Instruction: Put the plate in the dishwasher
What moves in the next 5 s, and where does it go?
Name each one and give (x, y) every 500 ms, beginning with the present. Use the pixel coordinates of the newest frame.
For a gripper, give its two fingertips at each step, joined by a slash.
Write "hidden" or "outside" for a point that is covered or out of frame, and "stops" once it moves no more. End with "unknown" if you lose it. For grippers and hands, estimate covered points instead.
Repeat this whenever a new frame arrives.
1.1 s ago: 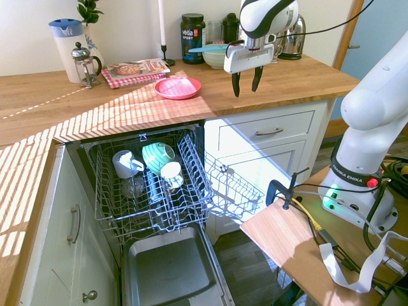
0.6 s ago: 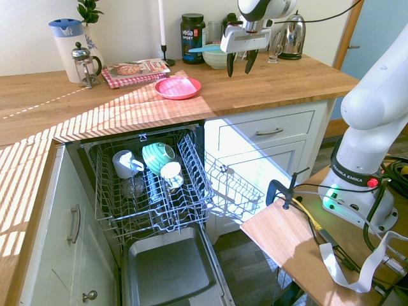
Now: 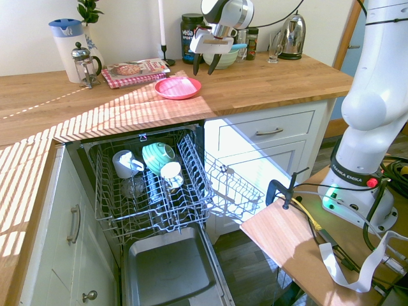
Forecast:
pink plate: (178, 88) (177, 88) (177, 88) (172, 90) (166, 91) (162, 86) (145, 59) (138, 113) (132, 168) (132, 180) (132, 191)
robot gripper: (195, 75)/(209, 75) (191, 81)/(205, 80) (188, 86)/(200, 85) (185, 89)/(194, 88) (182, 89)/(187, 88) (177, 79)/(179, 77) (156, 42)/(157, 40) (138, 100)/(140, 98) (120, 157)/(122, 156) (116, 171)/(118, 169) (113, 182)/(115, 180)

